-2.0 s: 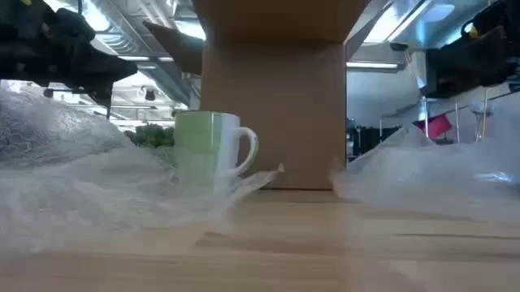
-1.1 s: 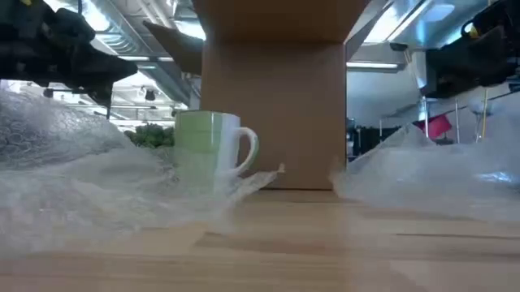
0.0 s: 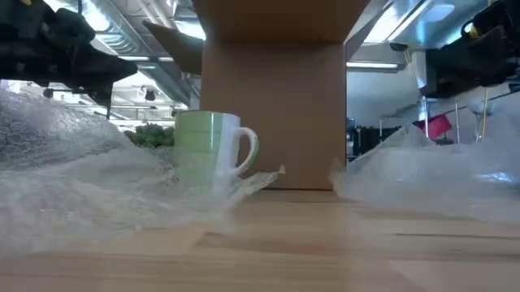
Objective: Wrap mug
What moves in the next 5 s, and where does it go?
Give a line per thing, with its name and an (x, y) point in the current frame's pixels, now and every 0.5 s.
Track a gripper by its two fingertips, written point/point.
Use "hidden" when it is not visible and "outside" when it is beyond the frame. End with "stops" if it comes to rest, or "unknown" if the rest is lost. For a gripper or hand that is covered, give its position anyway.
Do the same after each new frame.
green and white mug: (210, 152) (210, 152) (210, 152) (210, 152) (210, 152) (204, 150) (197, 148) (185, 113) (153, 57) (103, 43) (53, 28)
brown cardboard box: (272, 99) (272, 99) (272, 99) (272, 99) (272, 99) (271, 104) (270, 108) (271, 106) (268, 99) (257, 98) (247, 97)
left gripper: (136, 67)/(136, 71) (136, 67)/(136, 71) (137, 64)/(137, 69) (142, 15)/(141, 19) (180, 75)/(167, 72) (178, 100)/(166, 100) (175, 126)/(166, 128) (166, 107)/(157, 111) (134, 47)/(128, 54) (87, 25)/(81, 34) (39, 4)/(34, 15)
right gripper: (421, 91)/(427, 96) (421, 91)/(427, 96) (421, 91)/(427, 96) (421, 91)/(427, 96) (421, 91)/(427, 96) (421, 91)/(427, 96) (421, 91)/(427, 96) (421, 91)/(427, 96) (397, 79)/(409, 89) (336, 48)/(362, 71) (275, 18)/(315, 54)

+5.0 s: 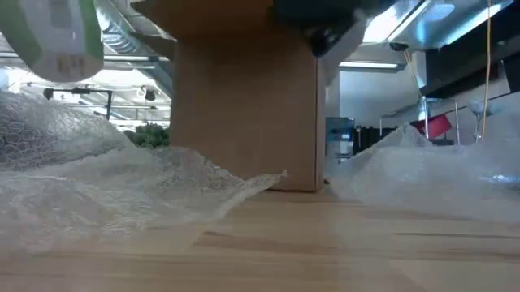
green and white mug: (53, 28) (38, 86) (44, 116) (64, 128) (83, 140) (90, 123) (87, 89) (85, 61) hidden (21, 111) (39, 118)
clear bubble wrap sheet: (97, 177) (99, 181) (113, 186) (135, 189) (158, 193) (182, 197) (207, 200) (231, 192) (244, 148) (244, 138) (244, 138)
left gripper: (39, 4)/(34, 15) (30, 70)/(24, 75) (38, 103)/(32, 106) (57, 114)/(50, 117) (77, 125)/(69, 128) (80, 105)/(72, 109) (71, 65)/(63, 71) (65, 32)/(57, 41) outside (15, 84)/(8, 88) (34, 93)/(26, 97)
right gripper: (275, 18)/(315, 54) (234, 152)/(264, 160) (242, 208)/(268, 207) (284, 213)/(309, 215) (325, 218)/(349, 223) (322, 197)/(342, 204) (290, 160)/(303, 166) (274, 124)/(283, 130) (317, 108)/(329, 114) (303, 137)/(315, 142) (207, 149)/(222, 154)

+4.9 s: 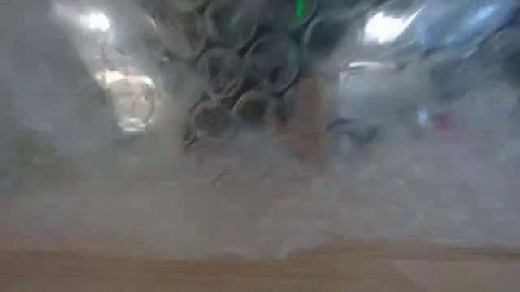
green and white mug: (39, 118) hidden hidden (115, 119) (132, 128) (146, 135) stops
clear bubble wrap sheet: (244, 138) (244, 136) (244, 136) (244, 136) (244, 136) (244, 136) (244, 136) (240, 134) (227, 131) (167, 119) (135, 118)
left gripper: (34, 93)/(26, 97) outside outside (114, 96)/(106, 99) (130, 105)/(122, 108) (145, 112)/(136, 114) (146, 101)/(127, 104) (85, 53)/(61, 58) (55, 93)/(34, 97) (67, 73)/(47, 77) (96, 64)/(80, 68)
right gripper: (188, 140)/(203, 146) (280, 185)/(297, 187) (215, 166)/(229, 169) (224, 166)/(238, 168) (235, 161)/(252, 165) (220, 165)/(239, 167) (203, 169)/(223, 170) (199, 174)/(218, 174) (210, 118)/(227, 118) (210, 42)/(222, 45) (196, 28)/(210, 34)

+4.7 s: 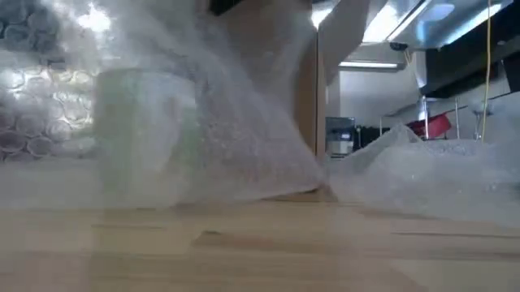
green and white mug: (146, 136) (146, 136) (146, 136) (146, 136) (145, 135) (145, 135) (143, 129) (142, 123) (138, 122) (132, 123) (127, 124)
clear bubble wrap sheet: (142, 114) (131, 120) (122, 126) (123, 126) (120, 125) (118, 124) (124, 120) (130, 117) (132, 119) (133, 122) (134, 125)
left gripper: (71, 65)/(53, 69) (112, 64)/(98, 68) (143, 63)/(133, 66) (139, 62)/(130, 66) (138, 62)/(130, 65) (138, 62)/(129, 65) (133, 60)/(124, 63) (127, 59)/(118, 62) (133, 57)/(123, 60) (142, 55)/(131, 59) (151, 54)/(138, 57)
right gripper: (210, 12)/(219, 15) (187, 39)/(204, 46) (169, 60)/(191, 68) (170, 62)/(182, 65) (166, 71)/(181, 74) (162, 79)/(179, 83) (162, 67)/(177, 70) (162, 55)/(176, 58) (167, 59)/(182, 61) (173, 66)/(190, 69) (179, 73)/(198, 76)

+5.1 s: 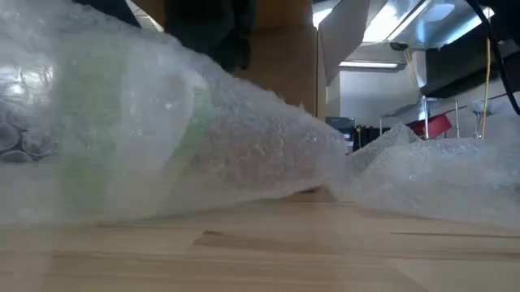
green and white mug: (126, 124) (135, 121) (143, 121) (150, 122) (122, 123) (105, 119) (99, 118) (102, 118) (108, 118) (115, 118) (119, 117)
clear bubble wrap sheet: (134, 126) (125, 120) (119, 117) (114, 116) (102, 123) (99, 120) (98, 118) (101, 118) (107, 118) (112, 118) (112, 118)
left gripper: (153, 54)/(140, 57) (142, 51)/(129, 54) (134, 54)/(120, 57) (128, 60)/(114, 63) (106, 65)/(93, 67) (95, 51)/(83, 54) (95, 46)/(82, 49) (99, 42)/(85, 44) (106, 36)/(88, 39) stops
right gripper: (180, 75)/(200, 78) (200, 79)/(228, 77) (203, 83)/(232, 79) (195, 85)/(221, 83) (185, 88)/(215, 89) (156, 67)/(183, 69) (145, 55)/(168, 57) (141, 47)/(163, 50) (139, 43)/(162, 45) (139, 40)/(161, 42) (142, 45)/(163, 47)

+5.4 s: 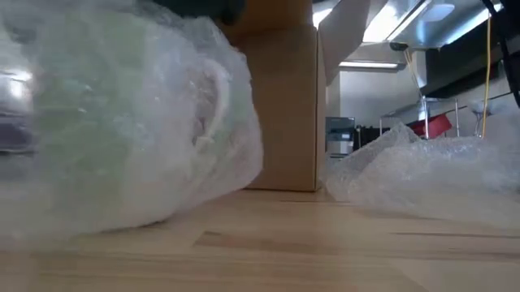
green and white mug: (122, 116) (129, 118) (132, 117) (138, 116) (144, 116) (150, 117) (158, 118) (154, 115) (179, 108) (217, 101) (240, 101)
clear bubble wrap sheet: (112, 118) (114, 121) (116, 121) (118, 120) (121, 121) (124, 122) (128, 122) (126, 122) (141, 116) (164, 119) (187, 123)
left gripper: (104, 34)/(88, 37) (88, 36)/(69, 40) (86, 47)/(68, 51) (96, 51)/(82, 54) (106, 54)/(93, 57) (115, 55)/(102, 58) (127, 55)/(114, 58) (128, 50)/(115, 54) (139, 49)/(125, 53) (163, 38)/(149, 44) (179, 34)/(164, 41)
right gripper: (145, 49)/(164, 52) (148, 55)/(165, 58) (151, 57)/(169, 60) (169, 53)/(187, 55) (175, 55)/(196, 57) (171, 60)/(192, 63) (175, 62)/(194, 66) (171, 58)/(188, 62) (185, 32)/(205, 34) (211, 12)/(232, 15) outside

